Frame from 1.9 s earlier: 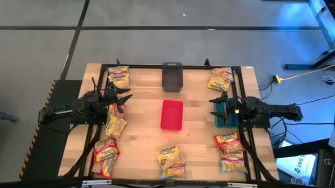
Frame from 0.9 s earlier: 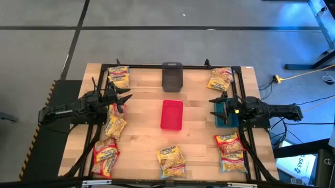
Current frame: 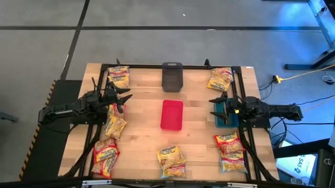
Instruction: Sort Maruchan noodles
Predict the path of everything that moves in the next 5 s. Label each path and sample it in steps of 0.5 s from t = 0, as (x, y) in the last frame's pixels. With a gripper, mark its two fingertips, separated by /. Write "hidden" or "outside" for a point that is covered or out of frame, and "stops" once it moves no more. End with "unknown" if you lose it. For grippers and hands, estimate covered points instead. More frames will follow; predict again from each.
robot's left gripper: (131, 90)/(133, 95) (130, 88)/(132, 93) (129, 87)/(130, 92) (132, 90)/(132, 95) (135, 90)/(135, 95) (143, 101)/(143, 105) (147, 108)/(147, 113) (150, 119)/(150, 124) (151, 129)/(150, 134) (157, 144)/(157, 150) (160, 159)/(159, 165)
robot's right gripper: (210, 112)/(209, 103) (210, 112)/(209, 102) (211, 106)/(211, 97) (212, 112)/(210, 103) (211, 111)/(209, 103) (207, 110)/(206, 102) (201, 113)/(200, 105) (198, 123)/(196, 114) (194, 135)/(193, 126) (192, 151)/(190, 141) (187, 161)/(185, 151)

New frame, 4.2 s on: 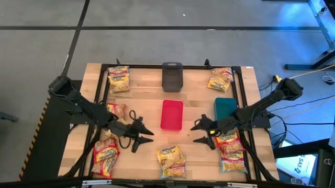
yellow noodle packet: (171, 157) (172, 156) (173, 154) (173, 152) (174, 149) (175, 149) (175, 150) (174, 147) (174, 135) (174, 124) (174, 101)
robot's left gripper: (154, 136)/(154, 141) (159, 152)/(159, 157) (159, 159)/(158, 165) (165, 142)/(166, 147) (166, 150)/(166, 156) (166, 150)/(166, 156) (167, 149)/(167, 155) (167, 149)/(167, 154) (162, 149)/(162, 155) (156, 143)/(156, 150) (158, 130)/(159, 136)
robot's right gripper: (193, 142)/(191, 132) (191, 156)/(190, 146) (183, 161)/(182, 150) (181, 146)/(181, 136) (180, 142)/(182, 133) (179, 144)/(182, 136) (177, 149)/(179, 142) (177, 150)/(178, 147) (178, 150)/(178, 147) (176, 123)/(176, 119) (176, 104)/(175, 100)

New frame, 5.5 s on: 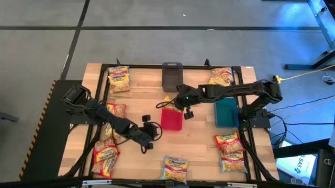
robot's left gripper: (159, 128)/(159, 134) (159, 128)/(160, 134) (159, 128)/(160, 133) (159, 128)/(160, 134) (159, 128)/(160, 134) (159, 134)/(159, 140) (161, 153)/(160, 159) (151, 149)/(152, 155) (123, 122)/(127, 126) (123, 117)/(127, 121) (128, 122)/(128, 122)
robot's right gripper: (175, 106)/(174, 102) (177, 107)/(176, 104) (177, 108)/(176, 104) (176, 106)/(174, 101) (175, 105)/(174, 98) (186, 130)/(184, 121) (186, 163)/(183, 154) (186, 166)/(183, 157) (184, 156)/(182, 147) (181, 149)/(181, 141) (181, 148)/(181, 140)

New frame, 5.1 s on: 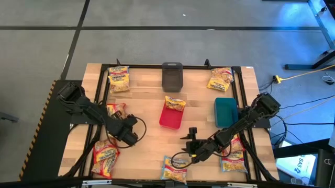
yellow noodle packet: hidden hidden (153, 146) (155, 147) (155, 147) (157, 147) (161, 146) (163, 147) (162, 148) stops
robot's left gripper: (129, 124)/(130, 124) (151, 147)/(151, 147) (162, 151)/(162, 152) (152, 152)/(152, 155) (142, 150)/(142, 153) (149, 148)/(149, 150) (158, 149)/(158, 151) (158, 149)/(158, 151) (158, 149)/(158, 152) (147, 147)/(147, 150) (153, 132)/(155, 138)
robot's right gripper: (181, 148)/(181, 139) (182, 148)/(181, 140) (182, 152)/(182, 143) (173, 145)/(175, 136) (169, 145)/(171, 138) (168, 146)/(170, 140) (167, 146)/(170, 139) (167, 150)/(168, 143) (167, 150)/(168, 143) (167, 151)/(168, 143) (171, 154)/(171, 145)

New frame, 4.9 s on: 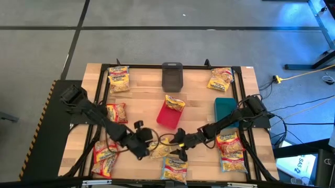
yellow noodle packet: (160, 149) (161, 149) (161, 149) (160, 151) (160, 152) (161, 152) (163, 146) (167, 142) (170, 141) stops
robot's left gripper: (152, 135)/(153, 140) (157, 136)/(159, 142) (157, 139)/(158, 145) (157, 142)/(157, 146) (157, 144)/(157, 144) (160, 144)/(160, 144) (162, 141)/(162, 141) (163, 140)/(163, 140) (165, 141)/(165, 141) (164, 133)/(164, 140) (166, 133)/(165, 140)
robot's right gripper: (170, 153)/(170, 144) (171, 154)/(171, 145) (171, 153)/(171, 144) (171, 153)/(171, 144) (171, 153)/(171, 144) (174, 145)/(175, 135) (173, 146)/(175, 136) (168, 147)/(169, 138) (168, 145)/(168, 140) stops

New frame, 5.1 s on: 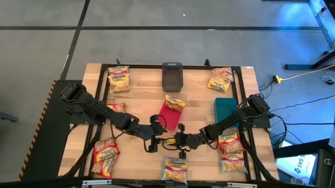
yellow noodle packet: (170, 142) (169, 142) (167, 142) (167, 137) (166, 131) (166, 126) (167, 118) (168, 111) (169, 107) stops
red plastic container: (171, 113) (171, 113) (171, 113) (171, 113) (171, 113) (170, 113) (169, 112) (168, 111) (167, 110) (167, 108) (167, 106)
robot's left gripper: (167, 133)/(167, 140) (165, 131)/(166, 140) (165, 134)/(165, 144) (164, 137)/(164, 144) (163, 135)/(163, 141) (164, 117)/(164, 123) (167, 105)/(167, 110) (169, 104)/(168, 109) (167, 102)/(167, 107) (168, 104)/(167, 108) (169, 98)/(167, 104)
robot's right gripper: (168, 144)/(168, 140) (168, 144)/(168, 140) (168, 144)/(168, 140) (167, 143)/(167, 139) (171, 144)/(171, 136) (191, 145)/(190, 136) (192, 141)/(192, 132) (189, 135)/(189, 127) (189, 134)/(189, 126) stops

